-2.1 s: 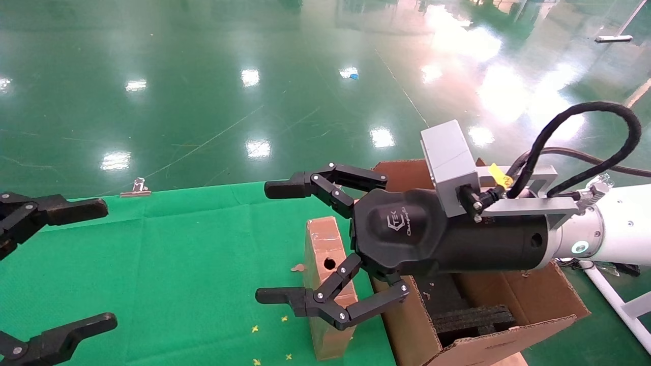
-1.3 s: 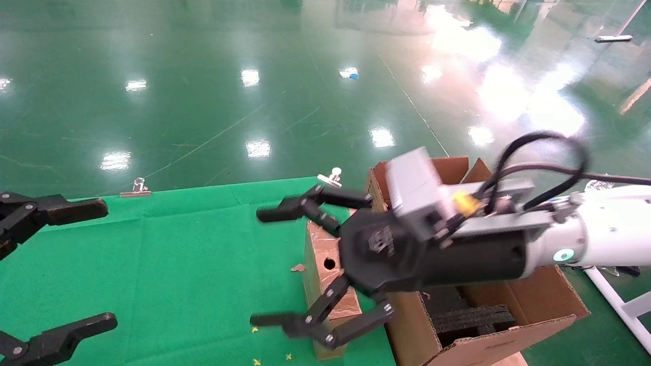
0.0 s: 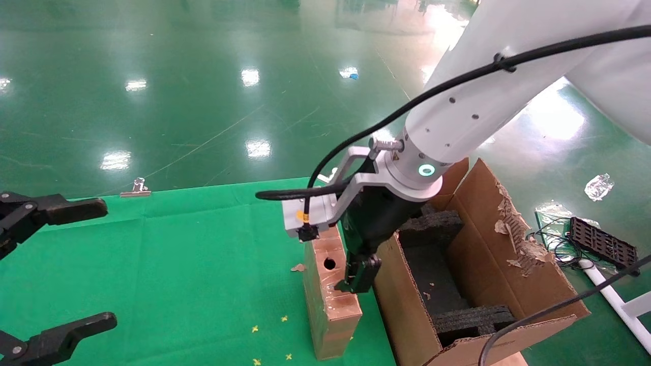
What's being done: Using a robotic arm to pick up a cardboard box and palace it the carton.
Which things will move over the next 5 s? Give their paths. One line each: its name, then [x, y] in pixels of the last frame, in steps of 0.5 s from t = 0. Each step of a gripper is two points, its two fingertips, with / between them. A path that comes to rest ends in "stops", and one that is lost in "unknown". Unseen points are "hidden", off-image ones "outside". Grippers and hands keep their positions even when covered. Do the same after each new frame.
small brown cardboard box: [332, 288] [332, 288] [332, 288] [333, 288] [339, 287] [368, 231] [412, 139] [454, 115] [492, 195] [497, 222] [494, 236]
robot's left gripper: outside/[23, 257] outside/[23, 257] outside/[23, 257] outside/[23, 257] outside/[25, 258] [40, 355]/[35, 265] [54, 323]/[51, 283] [57, 307]/[56, 296] [57, 306]/[56, 297] [54, 323]/[51, 283] [41, 353]/[36, 265]
robot's right gripper: [332, 289]/[322, 240] [338, 291]/[346, 246] [321, 293]/[349, 265] [319, 290]/[348, 264] [329, 294]/[354, 269] [338, 282]/[352, 267] [362, 161]/[369, 155] [465, 131]/[473, 129] [494, 193]/[502, 191] [503, 232]/[510, 230] [501, 249]/[508, 247]

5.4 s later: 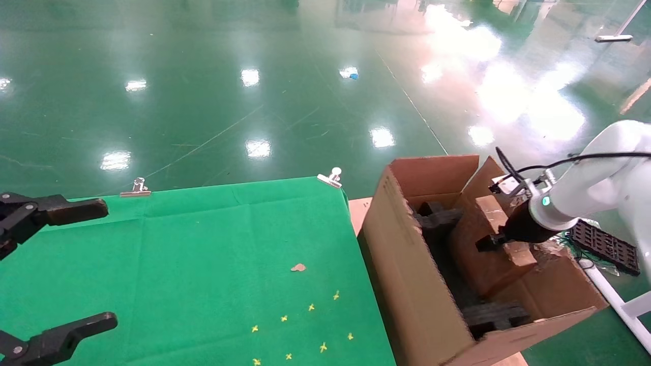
small brown cardboard box: [491, 247] [484, 248] [482, 250] [488, 253] [488, 267] [471, 273] stops
robot's right gripper: [490, 244]/[496, 242] [477, 250]/[482, 249] [483, 253]/[489, 251] [484, 241]/[501, 236] [476, 208]/[504, 199] [458, 216]/[488, 206] [427, 156]/[452, 143] [364, 172]/[385, 153] [315, 196]/[331, 168] [284, 228]/[295, 182] [272, 287]/[276, 209]

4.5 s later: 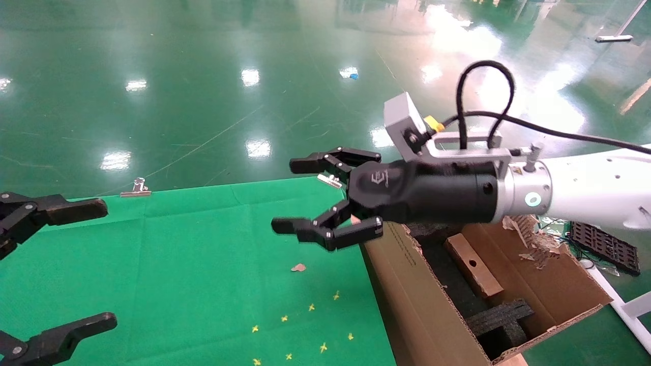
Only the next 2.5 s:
robot's right gripper: [284, 228]/[295, 182] [272, 287]/[276, 209] [271, 304]/[274, 218] [271, 299]/[274, 215] stops

